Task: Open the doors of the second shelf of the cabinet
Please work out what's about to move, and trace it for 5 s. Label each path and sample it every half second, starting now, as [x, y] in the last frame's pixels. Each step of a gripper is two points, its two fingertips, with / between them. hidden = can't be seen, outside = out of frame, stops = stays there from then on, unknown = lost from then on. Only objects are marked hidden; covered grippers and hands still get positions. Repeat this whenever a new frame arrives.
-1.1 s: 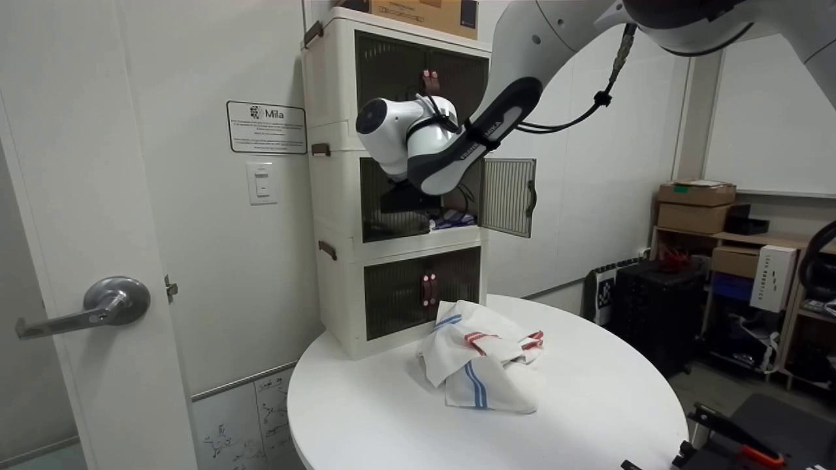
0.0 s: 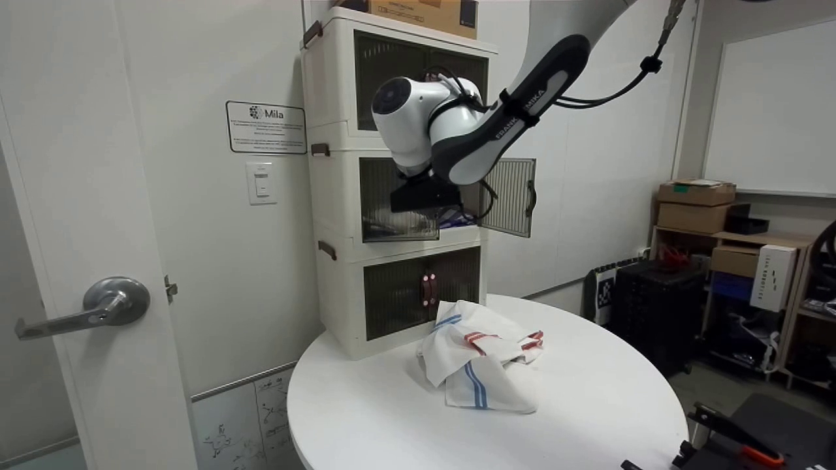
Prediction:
gripper: [437, 204]/[435, 204] [449, 206]/[429, 208] [453, 208]/[418, 211] [456, 193]/[419, 201] [469, 136]/[433, 148] [472, 107]/[444, 126] [445, 108]/[415, 115] [473, 96]/[444, 108] [475, 93]/[445, 107] [458, 104]/[435, 113] [453, 129]/[444, 137]

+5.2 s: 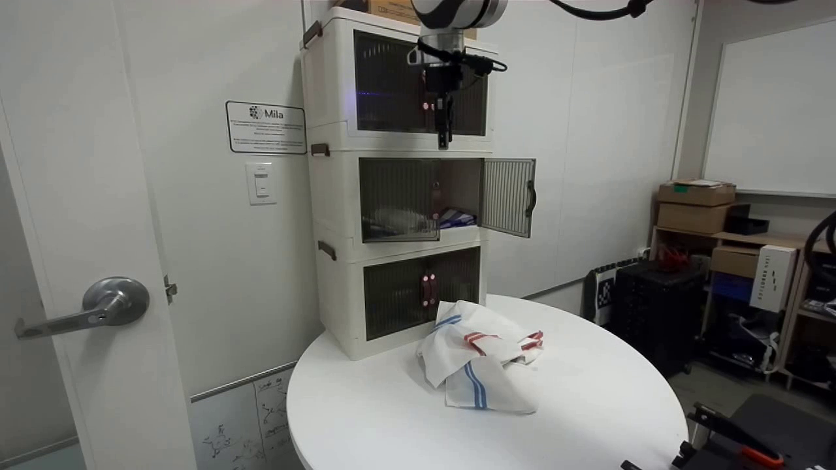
smoky translucent ribbed cabinet door: [400, 200] [400, 200] [400, 200] [394, 202] [387, 205] [382, 205] [378, 206] stops
gripper: [448, 142]/[444, 150] [437, 150]/[443, 160] [436, 159]/[444, 169] [420, 177]/[428, 184] [402, 180]/[409, 186] [405, 173]/[398, 183] [406, 182]/[383, 196] [415, 182]/[379, 201] [426, 169]/[379, 188] [442, 105]/[397, 122] [474, 83]/[443, 100]

